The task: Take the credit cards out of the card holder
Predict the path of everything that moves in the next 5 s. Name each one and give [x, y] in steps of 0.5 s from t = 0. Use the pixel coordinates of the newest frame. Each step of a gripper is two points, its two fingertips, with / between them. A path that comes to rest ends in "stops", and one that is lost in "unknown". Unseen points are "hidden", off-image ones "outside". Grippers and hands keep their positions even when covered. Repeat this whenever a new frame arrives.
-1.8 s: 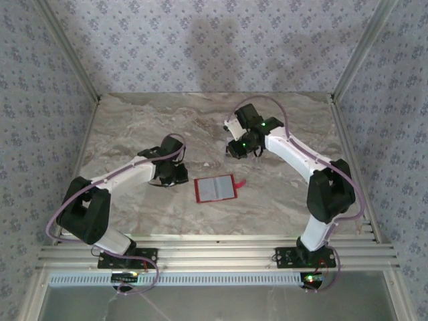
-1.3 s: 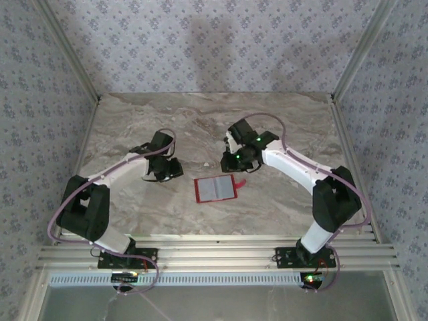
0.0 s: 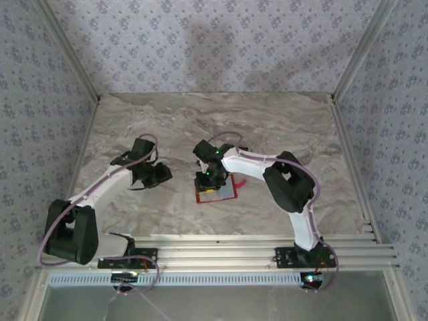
robot's left gripper: [165, 180]/[170, 177] [173, 182]/[178, 180] [176, 179]/[181, 178] [194, 185]/[197, 184] [203, 186]/[206, 185] [205, 187]/[207, 187] [205, 187]/[208, 186] [205, 186]/[208, 185] [204, 189]/[206, 188] stops
robot's right gripper: [201, 192]/[207, 191] [207, 191]/[215, 189] [212, 192]/[219, 189] [214, 189]/[222, 187] [222, 190]/[230, 188] [232, 186]/[240, 185] [236, 190]/[243, 190] [235, 194]/[242, 194] [226, 184]/[233, 185] [215, 183]/[219, 184] [215, 185]/[219, 186]

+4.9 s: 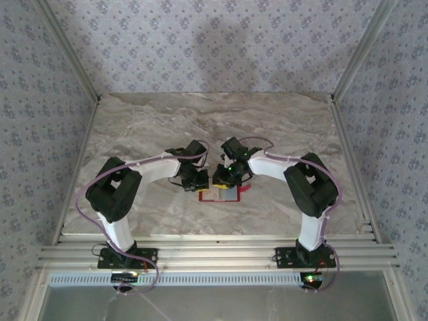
pale pink credit card: [212, 189] [212, 189] [214, 189] [215, 189] [215, 189] [215, 189] [215, 189] [215, 189] [221, 189] [226, 186] [232, 186]
robot's right gripper: [215, 184]/[219, 186] [213, 185]/[217, 187] [215, 187]/[219, 188] [216, 183]/[220, 184] [222, 185]/[225, 186] [220, 186]/[223, 187] [218, 188]/[222, 189] [218, 188]/[219, 189] [224, 186]/[225, 187] [229, 184]/[230, 184] [232, 180]/[232, 180]

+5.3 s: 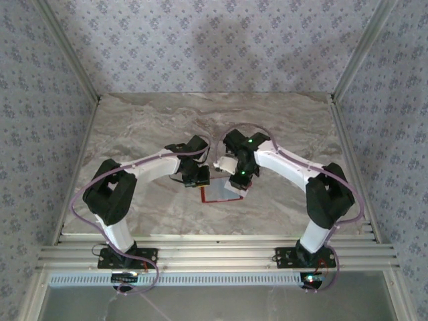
pale pink credit card: [236, 189] [241, 189] [243, 169] [244, 154] [241, 146] [239, 141] [238, 141] [237, 142] hidden hidden hidden
robot's left gripper: [204, 185]/[206, 184] [198, 186]/[206, 185] [196, 186]/[204, 184] [194, 184]/[202, 182] [191, 183]/[200, 181] [189, 183]/[197, 181] [188, 184]/[196, 182] [188, 183]/[196, 181] [183, 180]/[191, 178] [184, 178]/[191, 175] [181, 174]/[189, 171]
robot's right gripper: [237, 186]/[237, 186] [241, 188]/[241, 188] [245, 167]/[245, 166] [244, 148]/[244, 148] [240, 140]/[240, 139] [240, 137]/[240, 137] [239, 143]/[239, 142] [237, 137]/[238, 132] [238, 131]/[240, 126] [232, 151]/[236, 150] [215, 178]/[218, 177]

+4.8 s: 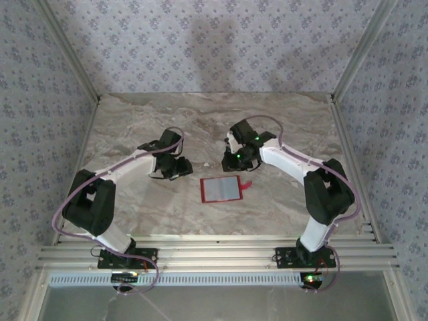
red card holder: [221, 189] [221, 189] [221, 189] [224, 189] [228, 189] [231, 189] [232, 189] [232, 189] [231, 188] [224, 188] [219, 188]
robot's left gripper: [182, 175]/[190, 172] [175, 174]/[184, 170] [173, 174]/[181, 170] [174, 173]/[183, 169] [175, 173]/[183, 169] [176, 174]/[185, 170] [198, 181]/[204, 179] [216, 182]/[218, 182] [220, 186]/[222, 186] stops
robot's right gripper: [224, 169]/[228, 169] [208, 189]/[213, 189] [201, 191]/[207, 191] [204, 194]/[210, 193] [209, 193]/[215, 192] [213, 192]/[220, 191] [225, 188]/[231, 188] [247, 193]/[253, 194] [247, 193]/[252, 194] [240, 193]/[245, 194] [236, 193]/[240, 193]

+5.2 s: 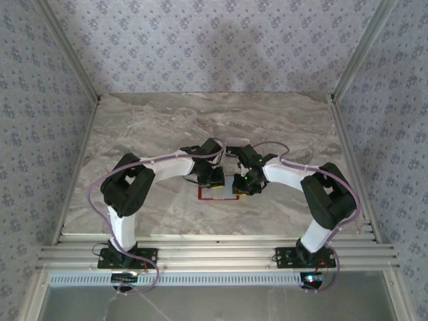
robot's left gripper: [220, 186]/[222, 186] [202, 177]/[204, 177] [199, 186]/[200, 186] [199, 189]/[200, 188] stops
robot's right gripper: [235, 193]/[239, 193] [234, 189]/[239, 189] [222, 182]/[226, 182] [205, 185]/[209, 185] [205, 188]/[207, 188] [207, 188]/[209, 188] [219, 190]/[223, 189] [240, 187]/[245, 186] [222, 182]/[227, 182] [210, 190]/[212, 190] [203, 191]/[205, 191]

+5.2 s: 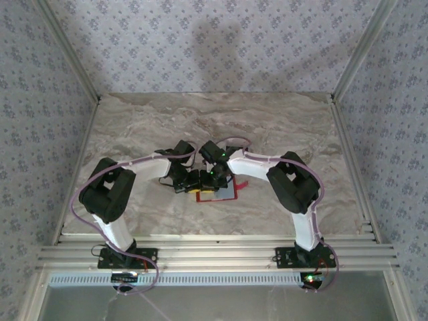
robot's right gripper: [204, 191]/[205, 191] [210, 190]/[217, 190] [215, 190]/[222, 189] [222, 188]/[230, 187] [237, 187]/[245, 186] [211, 181]/[217, 182] [208, 186]/[213, 187] [211, 188]/[217, 188] stops

